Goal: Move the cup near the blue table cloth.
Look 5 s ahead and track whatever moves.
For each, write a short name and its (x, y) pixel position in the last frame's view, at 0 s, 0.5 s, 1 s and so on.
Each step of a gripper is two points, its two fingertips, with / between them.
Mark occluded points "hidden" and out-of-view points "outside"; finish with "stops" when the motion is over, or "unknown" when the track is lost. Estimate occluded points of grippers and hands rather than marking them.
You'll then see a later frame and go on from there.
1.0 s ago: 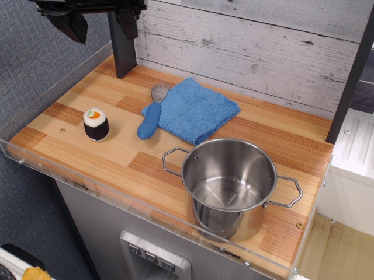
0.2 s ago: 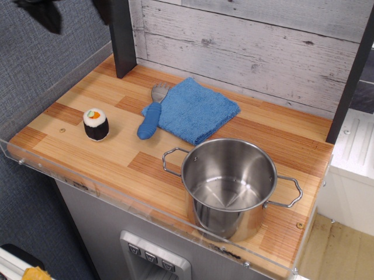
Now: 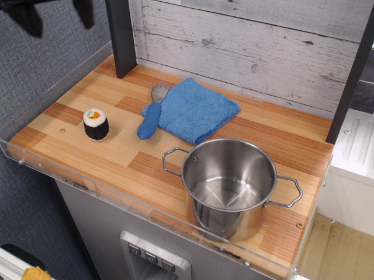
toy sushi roll: (96, 124) (96, 124) (96, 124) (97, 123) (99, 122) (89, 121) (90, 118) (94, 117) (94, 108) (102, 46) (144, 34)
black robot gripper: (40, 37)/(89, 28) (26, 80)/(74, 72) (38, 115)/(82, 110) (49, 121)/(91, 116) (61, 127)/(100, 123) (68, 133)/(108, 130) (77, 135)/(115, 134) (82, 133)/(104, 132) (82, 124)/(100, 123) (90, 60)/(110, 57) (131, 51)/(150, 50)

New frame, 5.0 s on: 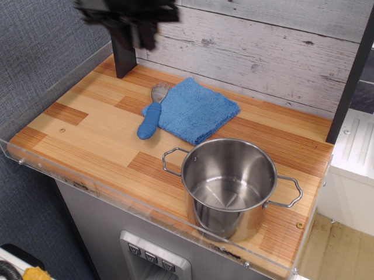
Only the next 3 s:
toy sushi roll: (144, 34) (202, 65) (230, 104) (233, 112) (235, 119) stops
black robot gripper: (131, 51)/(150, 50) (186, 80)/(206, 82) (214, 120)/(233, 122) (213, 128)/(240, 132) (212, 137)/(247, 143) (200, 106)/(242, 111) (189, 52)/(234, 55)

